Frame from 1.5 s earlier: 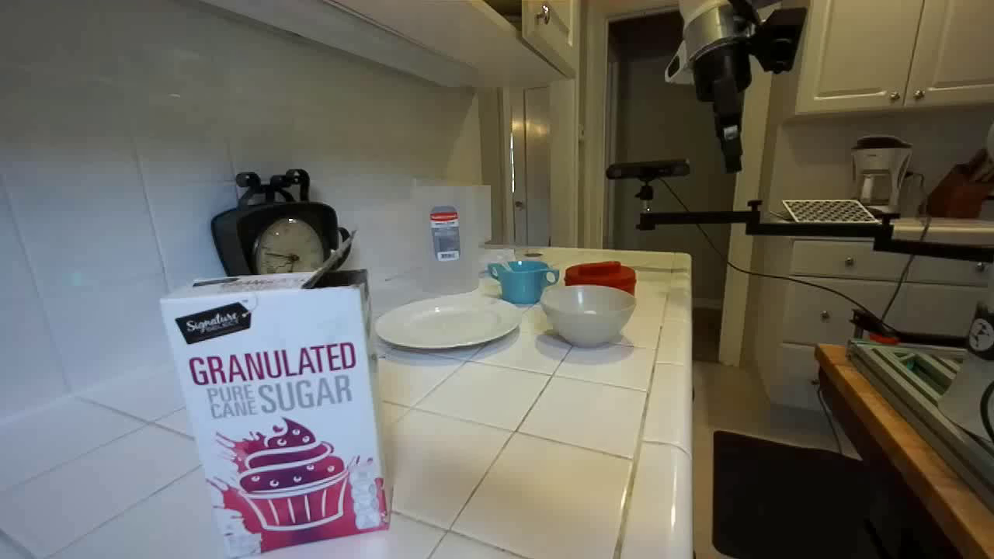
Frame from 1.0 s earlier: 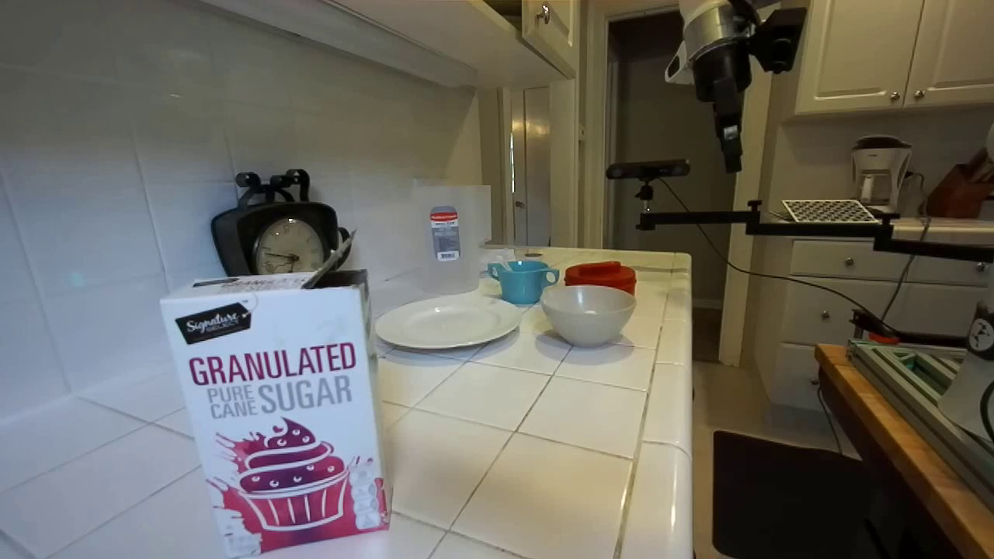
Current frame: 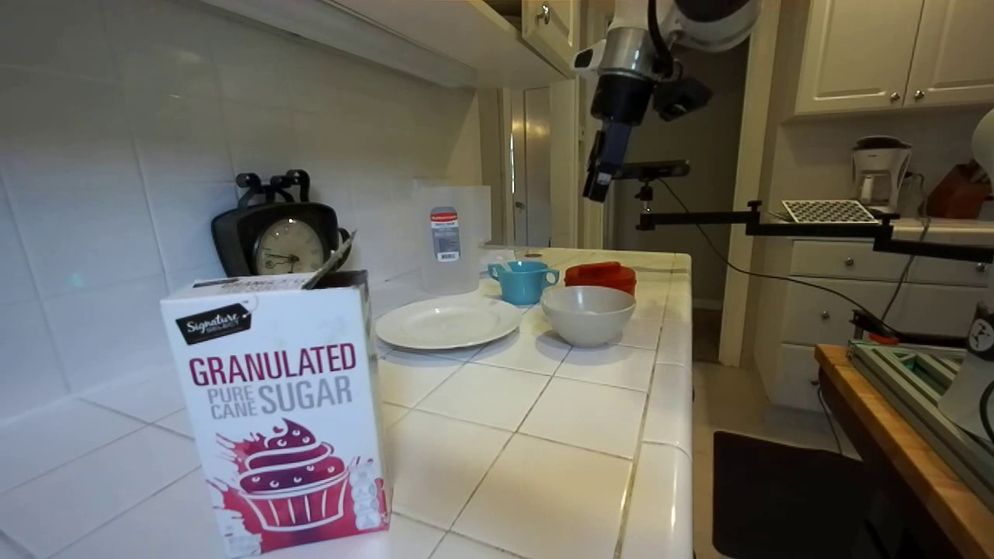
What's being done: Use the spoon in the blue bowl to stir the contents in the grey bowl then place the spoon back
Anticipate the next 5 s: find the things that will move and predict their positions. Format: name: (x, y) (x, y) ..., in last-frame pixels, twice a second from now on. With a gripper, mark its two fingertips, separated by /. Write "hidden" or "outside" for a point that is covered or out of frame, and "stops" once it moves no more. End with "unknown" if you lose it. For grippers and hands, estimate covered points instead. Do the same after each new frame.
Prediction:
gripper: (588, 197)/(595, 200) (535, 209)/(549, 227) (519, 207)/(537, 229) (516, 222)/(530, 248) (504, 229)/(516, 261) (504, 249)/(513, 277) (495, 250)/(500, 268) (493, 254)/(496, 264) (495, 256)/(495, 257) (494, 255)/(494, 256) (500, 239)/(506, 259)

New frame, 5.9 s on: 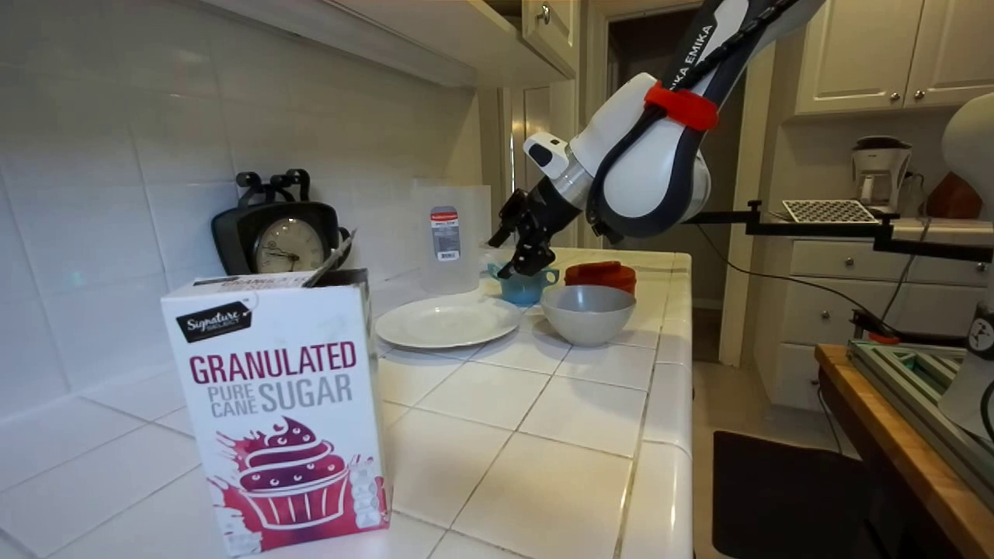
white plastic spoon: (509, 272) (509, 272) (509, 272) (507, 259) (502, 228) (512, 200) (558, 191) (601, 192) (606, 234) (582, 262) (565, 281)
gripper: (492, 245)/(501, 276) (480, 245)/(487, 272) (476, 260)/(477, 262) (476, 251)/(476, 252) (470, 210)/(470, 211) (467, 163)/(467, 164) (511, 147)/(512, 148) (584, 140)/(586, 140) (588, 197)/(590, 197) (556, 226)/(558, 227) (540, 253)/(542, 254)

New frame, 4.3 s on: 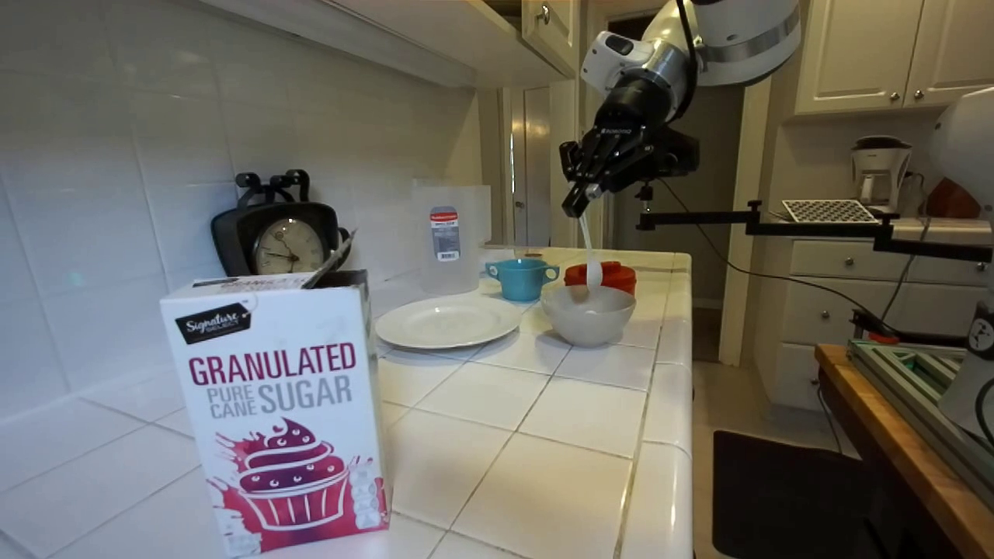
white plastic spoon: (590, 253) (573, 272) (556, 289) (545, 289) (561, 290) (562, 287) (559, 285) (555, 283) (551, 281) (547, 287) (544, 293)
grey bowl: (587, 314) (585, 314) (580, 314) (568, 315) stops
gripper: (570, 212)/(572, 212) (545, 240)/(546, 240) (531, 260)/(533, 261) (522, 258)/(523, 259) (539, 259)/(540, 259) (544, 256)/(546, 257) (524, 259)/(525, 260) (519, 255)/(520, 256) (535, 245)/(537, 246) (543, 255)/(544, 255) (524, 260)/(525, 261)

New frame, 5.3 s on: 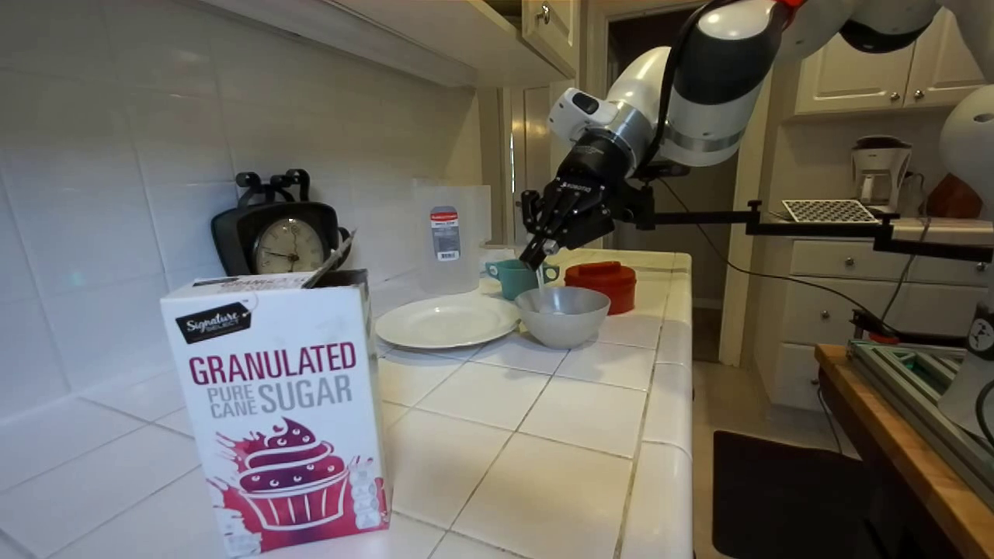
white plastic spoon: (542, 295) (561, 296) (567, 293) (533, 288) (521, 295) (526, 296) (527, 295) (516, 294) (506, 294) (510, 295) (519, 291)
grey bowl: (562, 315) (562, 315) (562, 315) (555, 314) (541, 314) (536, 314) (534, 314) stops
white plate: (447, 323) (447, 323) (447, 323) (444, 323) (432, 323) (427, 323) stops
gripper: (525, 265)/(527, 266) (547, 261)/(549, 262) (548, 262)/(550, 262) (514, 257)/(516, 258) (496, 263)/(497, 264) (506, 264)/(507, 265) (519, 259)/(520, 260) (498, 254)/(499, 255) (479, 253)/(480, 254) (491, 260)/(492, 261) (498, 261)/(500, 261)

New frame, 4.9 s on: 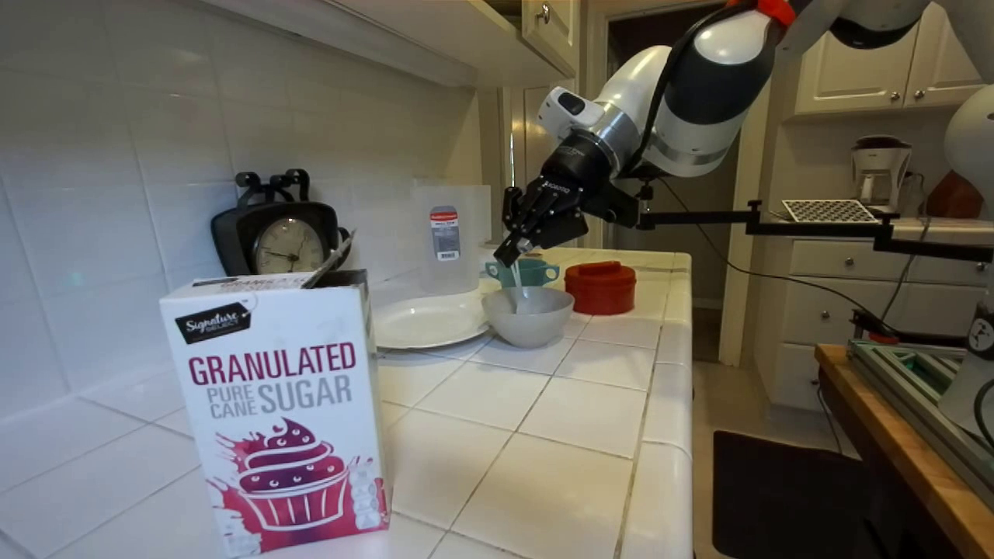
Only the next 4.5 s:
white plastic spoon: (520, 293) (510, 277) (509, 245) (511, 223) (514, 230) (519, 249) (516, 266) (511, 271) stops
gripper: (498, 260)/(500, 261) (488, 239)/(490, 240) (489, 203)/(490, 204) (486, 181)/(486, 182) (498, 208)/(498, 209) (496, 229)/(497, 230) (489, 243)/(489, 244) (472, 243)/(475, 259) (463, 223)/(474, 254) (482, 213)/(496, 245)

